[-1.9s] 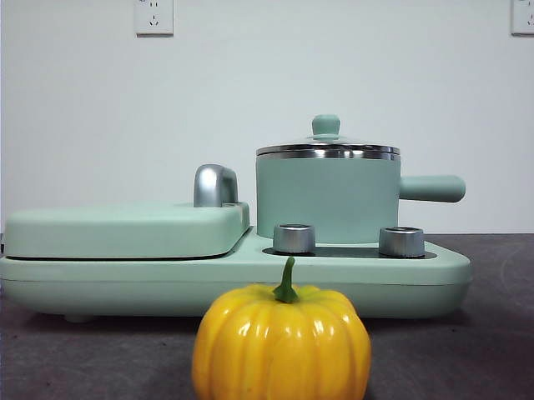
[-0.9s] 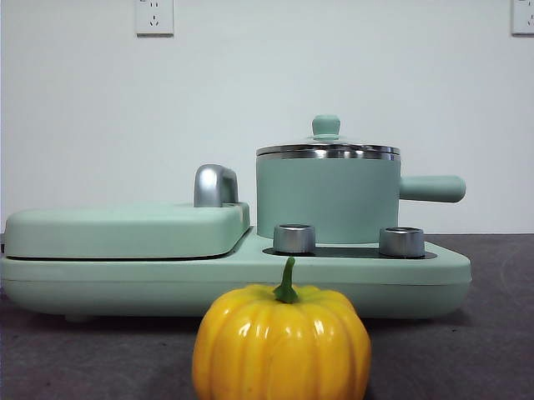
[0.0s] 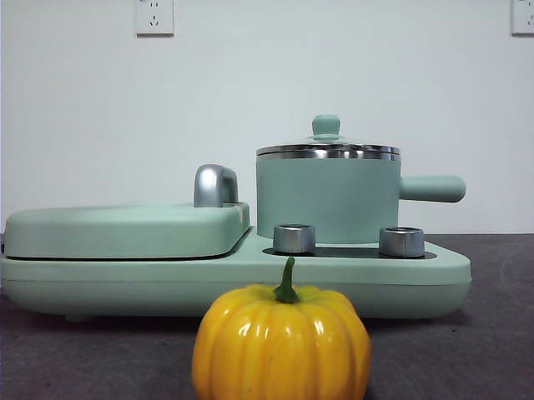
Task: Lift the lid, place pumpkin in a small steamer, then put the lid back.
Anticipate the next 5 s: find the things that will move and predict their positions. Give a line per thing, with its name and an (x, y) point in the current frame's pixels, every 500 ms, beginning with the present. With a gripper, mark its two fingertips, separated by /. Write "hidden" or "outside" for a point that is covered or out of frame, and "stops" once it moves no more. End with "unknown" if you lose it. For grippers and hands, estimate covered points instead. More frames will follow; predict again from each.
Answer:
glass lid with green knob: (328, 141) (328, 141) (328, 141) (328, 141) (328, 141) (328, 141) (328, 141) (329, 141) (317, 86) (222, 103) (172, 107)
left gripper: outside (38, 16)/(79, 0) (80, 35)/(126, 0) (150, 60)/(202, 12) (219, 64)/(274, 22) (280, 91)/(337, 64) (310, 132)/(355, 122) (313, 134)/(340, 132) (301, 73)/(326, 69) (210, 89)/(233, 88) (162, 95)/(183, 95)
right gripper: outside outside outside outside outside outside outside outside outside (366, 6)/(434, 104) (197, 238)/(316, 263)

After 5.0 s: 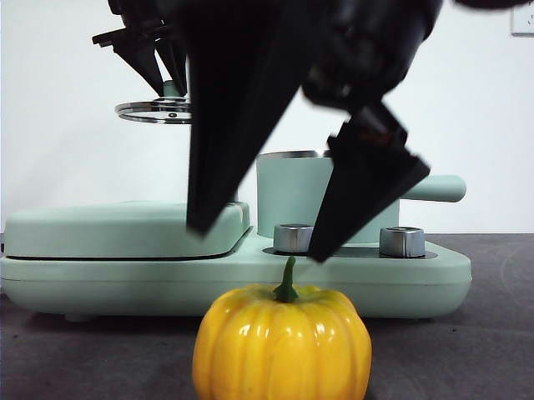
glass lid with green knob: (173, 107) (167, 107) (160, 108) (159, 107) (159, 107) (159, 107) (162, 107) (172, 106) (218, 102) (289, 91) (307, 105)
yellow pumpkin: (281, 345) (281, 347) (288, 190) (314, 129) (321, 179) hidden hidden hidden hidden hidden hidden
left gripper: (162, 95)/(184, 95) (156, 95)/(177, 95) (150, 97)/(171, 96) (148, 96)/(170, 95) (148, 96)/(170, 95) (148, 96)/(171, 95) (151, 95)/(173, 94) (160, 95)/(183, 93) (205, 89)/(228, 87) (273, 74)/(299, 72) (288, 89)/(317, 86)
right gripper: (197, 232)/(315, 259) (201, 390)/(326, 345) (229, 207)/(340, 184) (277, 138)/(347, 141) (289, 188)/(353, 186) (294, 185)/(359, 184) (312, 92)/(384, 106) outside outside outside outside

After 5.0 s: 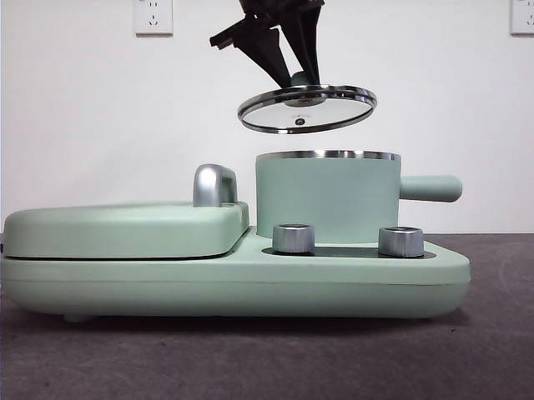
glass lid with green knob: (307, 106) (328, 122) (329, 136) (331, 139) stops
left gripper: (289, 89)/(317, 87) (310, 105)/(339, 103) (311, 123)/(340, 121) (314, 131)/(343, 129) (309, 136)/(355, 133) (298, 127)/(370, 116) outside outside outside outside outside

